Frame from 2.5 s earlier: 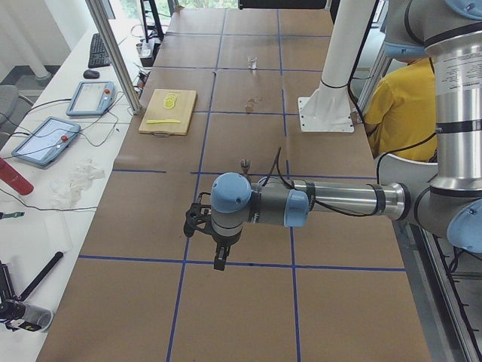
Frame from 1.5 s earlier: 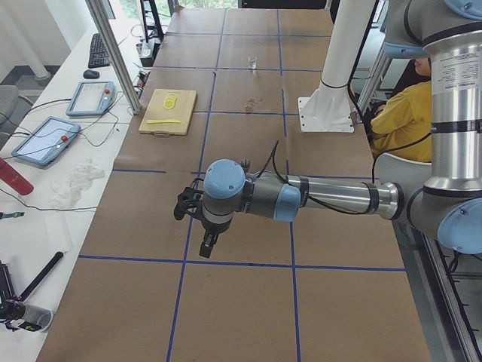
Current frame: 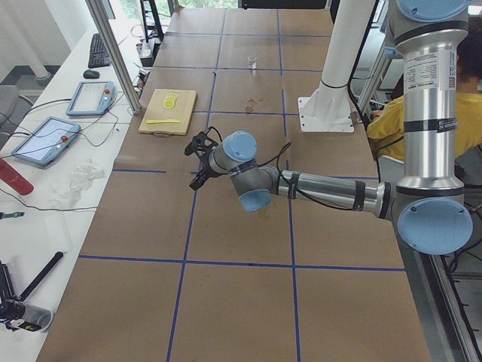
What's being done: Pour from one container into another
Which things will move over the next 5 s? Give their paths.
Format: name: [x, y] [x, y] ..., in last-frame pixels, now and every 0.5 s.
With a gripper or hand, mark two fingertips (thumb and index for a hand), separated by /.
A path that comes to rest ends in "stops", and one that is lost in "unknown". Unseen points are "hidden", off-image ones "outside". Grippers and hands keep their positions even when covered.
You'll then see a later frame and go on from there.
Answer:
robot's left gripper: [193, 184]/[208, 167] [204, 164]/[215, 146] [217, 160]/[225, 142] [228, 159]/[235, 143] [240, 164]/[246, 148] [247, 169]/[252, 152] [250, 175]/[254, 158] [250, 176]/[254, 159] [248, 178]/[252, 162] stops

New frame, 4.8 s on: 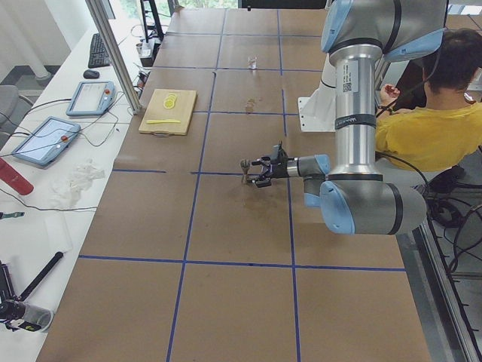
metal jigger: [246, 171] [246, 171] [246, 171] [246, 171] [246, 171] [245, 171] [244, 162] [242, 153] [239, 138] [235, 124] [235, 121]
hand on the left: [398, 94]/[392, 85] [407, 95]/[402, 85] [414, 90]/[410, 82] [412, 91]/[406, 85] [407, 96]/[398, 91] [403, 101]/[391, 97] [413, 91]/[404, 84] [422, 81]/[417, 70] [424, 80]/[418, 69] [422, 82]/[415, 72] [422, 81]/[414, 71]
robot's left gripper: [247, 181]/[251, 165] [247, 178]/[251, 163] [243, 179]/[247, 164] [240, 182]/[244, 166] [240, 181]/[244, 167] [240, 177]/[242, 169] [238, 171]/[239, 168] [237, 160]/[238, 156] [234, 141]/[235, 138] [231, 127]/[233, 125] [231, 123]/[233, 120]
robot's right gripper: [251, 14]/[251, 9] [251, 14]/[251, 9] [251, 14]/[251, 9] [251, 14]/[251, 9] [251, 14]/[251, 9] [251, 14]/[251, 9] [250, 14]/[250, 8] [249, 14]/[248, 10] [244, 18]/[242, 15] [242, 31]/[240, 29] [244, 48]/[242, 46]

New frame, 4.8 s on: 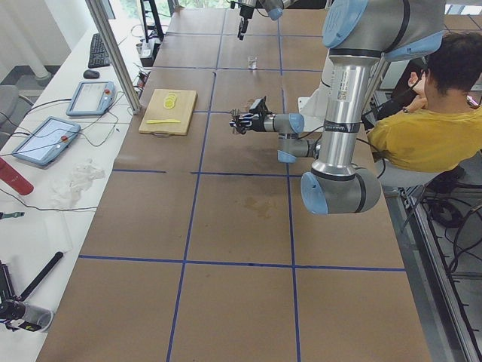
hand on the left: [422, 82]/[413, 72] [422, 80]/[415, 69] [422, 78]/[417, 65] [423, 79]/[419, 67] [424, 83]/[421, 72] [425, 87]/[422, 77] stops
robot's right gripper: [241, 42]/[240, 40] [251, 59]/[248, 55] [255, 61]/[254, 54] [255, 57]/[256, 51] [254, 58]/[255, 53] [254, 60]/[255, 54] [255, 63]/[255, 56] [255, 65]/[255, 57] [255, 68]/[255, 60] stops

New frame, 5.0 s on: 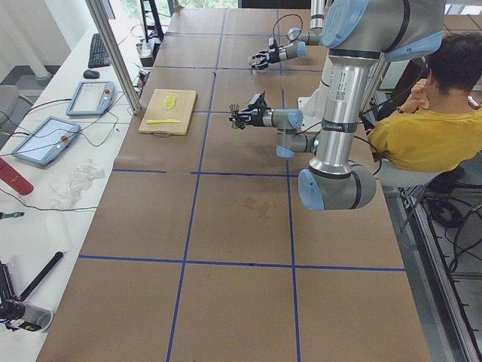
metal jigger: [235, 116] [235, 116] [235, 116] [235, 116] [235, 116] [235, 116] [235, 115] [238, 110] [241, 104] [243, 100] [244, 97]
hand on the left: [425, 89]/[423, 80] [425, 89]/[423, 80] [425, 87]/[423, 77] [425, 85]/[423, 75] [425, 85]/[422, 76] [425, 85]/[421, 76] [425, 85]/[420, 76] [425, 86]/[420, 77] [425, 86]/[420, 77] [423, 89]/[416, 81] [421, 92]/[411, 85]
robot's left gripper: [230, 119]/[232, 117] [230, 120]/[232, 117] [230, 120]/[232, 117] [230, 120]/[232, 117] [230, 120]/[232, 117] [230, 121]/[232, 118] [229, 120]/[231, 117] [229, 120]/[231, 117] [235, 107]/[238, 105] [233, 101]/[236, 100] [235, 99]/[238, 98]
robot's right gripper: [252, 68]/[253, 60] [251, 68]/[252, 60] [250, 69]/[251, 60] [250, 68]/[251, 60] [249, 67]/[249, 62] [247, 65]/[247, 60] [247, 60]/[247, 55] [247, 62]/[246, 57] [250, 65]/[248, 60] [252, 70]/[249, 64] [249, 71]/[246, 64]

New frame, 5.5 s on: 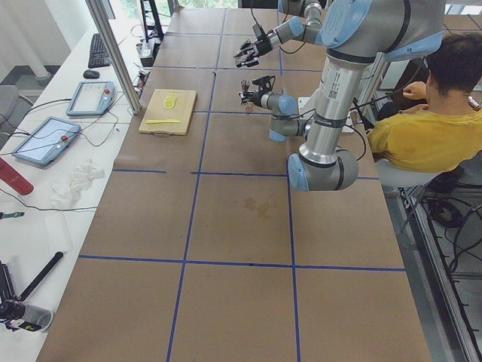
metal jigger: [245, 93] [243, 87] [240, 87] [239, 87] stops
hand on the left: [418, 95]/[405, 90] [415, 98]/[402, 96] [417, 97]/[404, 94] [414, 96]/[401, 90] [411, 94]/[398, 85] [408, 92]/[395, 82] [418, 98]/[411, 91] [419, 95]/[413, 88] [421, 93]/[416, 85] [420, 93]/[412, 86] [418, 94]/[406, 88]
robot's left gripper: [240, 94]/[243, 93] [239, 88]/[242, 87] [236, 90]/[239, 89] [235, 89]/[238, 88] stops

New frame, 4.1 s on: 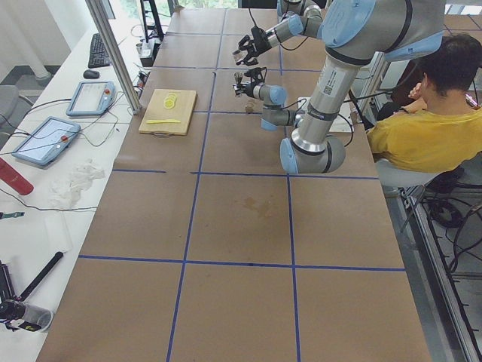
hand on the left: [421, 93]/[416, 84] [419, 94]/[411, 87] [417, 93]/[405, 88] [419, 87]/[413, 76] [417, 88]/[406, 79] [416, 88]/[405, 78] [416, 89]/[409, 77] [417, 91]/[419, 80] [417, 92]/[416, 81] [417, 92]/[413, 83] [417, 92]/[410, 83]
hand on the right: outside outside outside [422, 86]/[415, 74] [419, 86]/[408, 79] [418, 86]/[413, 78] [417, 87]/[411, 79] [414, 89]/[400, 85] stops
robot's right gripper: [236, 64]/[233, 55] [236, 64]/[233, 55] [236, 63]/[233, 54] [235, 63]/[232, 53] [235, 62]/[232, 52] [235, 61]/[232, 51] [235, 60]/[231, 51] [234, 60]/[231, 50] [233, 58]/[230, 48] stops

